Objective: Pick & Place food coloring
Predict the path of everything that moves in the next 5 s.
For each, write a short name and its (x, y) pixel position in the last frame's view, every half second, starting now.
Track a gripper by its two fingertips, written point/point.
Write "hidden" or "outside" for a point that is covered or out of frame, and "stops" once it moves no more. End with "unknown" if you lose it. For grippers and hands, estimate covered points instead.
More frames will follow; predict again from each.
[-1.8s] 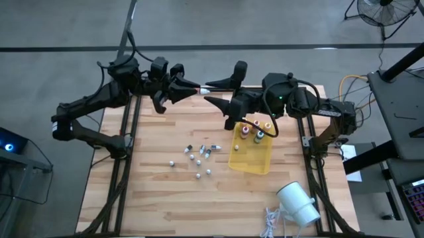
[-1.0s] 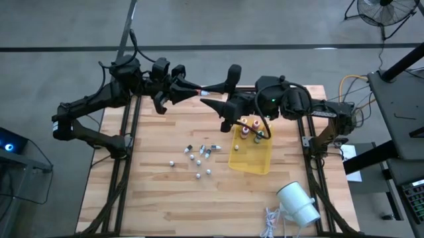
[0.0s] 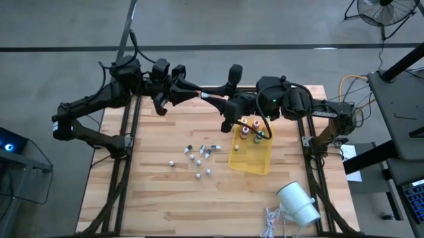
small orange food coloring bottle with white cap: (204, 95) (213, 104) hidden hidden hidden hidden hidden hidden hidden hidden hidden
robot's left gripper: (201, 89)/(200, 92) (198, 88)/(195, 96) (198, 95)/(196, 103) (198, 96)/(196, 104) (198, 96)/(196, 104) (198, 96)/(196, 104) (198, 96)/(196, 104) (202, 98)/(201, 106) stops
robot's right gripper: (203, 95)/(203, 92) (215, 105)/(215, 102) (236, 123)/(237, 120) (245, 140)/(245, 137) (246, 151)/(246, 149) (246, 150)/(247, 148) (246, 149)/(247, 147) (251, 149)/(251, 147) (245, 144)/(245, 142) stops

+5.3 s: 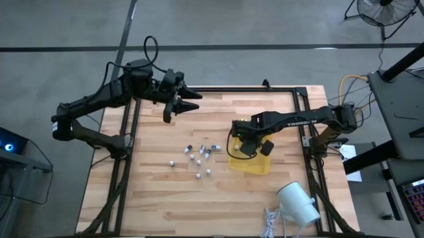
robot's left gripper: (202, 98)/(201, 106) (202, 99)/(201, 106) (202, 99)/(200, 107) (202, 99)/(200, 107) (202, 99)/(200, 107) (202, 99)/(200, 107) (202, 99)/(200, 107) (199, 102)/(198, 109) (197, 105)/(196, 113) (195, 107)/(194, 113) (197, 113)/(196, 115)
robot's right gripper: (246, 146)/(244, 144) (244, 147)/(242, 146) (244, 149)/(242, 148) (244, 150)/(242, 148) (245, 150)/(242, 147) (245, 148)/(242, 144) (233, 151)/(231, 146) (227, 152)/(225, 148) (227, 154)/(227, 152) (229, 149)/(229, 149) (236, 146)/(236, 146)

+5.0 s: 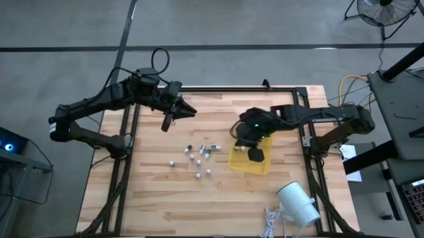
robot's left gripper: (197, 113)/(196, 115) (197, 115)/(197, 115) (195, 122)/(195, 122) (182, 131)/(182, 131) (172, 148)/(172, 148) (166, 153)/(166, 153) (163, 160)/(163, 160) (161, 161)/(164, 167) (163, 154)/(166, 160) (162, 165)/(165, 172) (160, 160)/(164, 166)

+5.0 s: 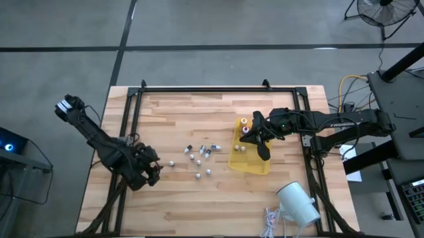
robot's left gripper: (160, 160)/(164, 166) (163, 160)/(167, 165) (167, 158)/(169, 165) (170, 162)/(172, 169) (170, 160)/(171, 167) (170, 159)/(172, 166) (171, 158)/(173, 165) (172, 160)/(173, 166) stops

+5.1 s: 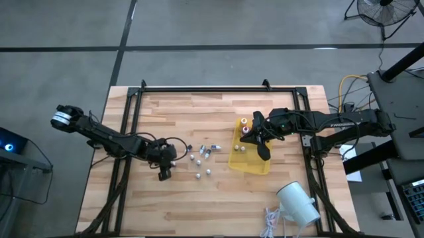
small purple food coloring bottle with white cap: (172, 164) (172, 164) (172, 164) (172, 163) hidden hidden hidden hidden hidden (189, 146) (199, 139)
robot's left gripper: (173, 161)/(174, 166) (173, 160)/(174, 164) (174, 160)/(174, 164) (173, 160)/(174, 164) (173, 162)/(173, 166) (172, 162)/(173, 166) (172, 161)/(173, 165) (173, 161)/(173, 162) (175, 159)/(176, 160) (189, 147)/(189, 148) (198, 139)/(199, 140)
robot's right gripper: (240, 140)/(240, 140) (240, 141)/(240, 141) (240, 141)/(240, 141) (241, 141)/(241, 141) (241, 141)/(241, 141) (242, 142)/(242, 142) (242, 142)/(242, 142) (242, 142)/(242, 142) (242, 142)/(242, 142) (246, 133)/(246, 133) (261, 125)/(261, 125)

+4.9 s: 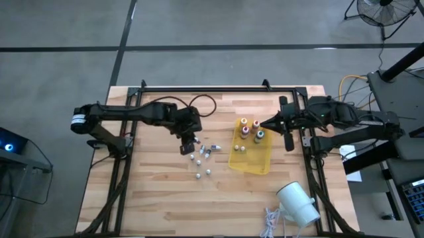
small purple food coloring bottle with white cap: (195, 139) (215, 137) (224, 141) (230, 144) (235, 147) stops
robot's left gripper: (195, 140)/(196, 141) (214, 137)/(214, 138) (226, 140)/(226, 141) (232, 144)/(232, 145) (238, 145)/(238, 147) (236, 150)/(236, 151) stops
robot's right gripper: (259, 125)/(259, 125) (263, 125)/(263, 125) (264, 126)/(264, 126) (267, 120)/(267, 120) (273, 115)/(273, 115) (271, 115)/(271, 115) stops

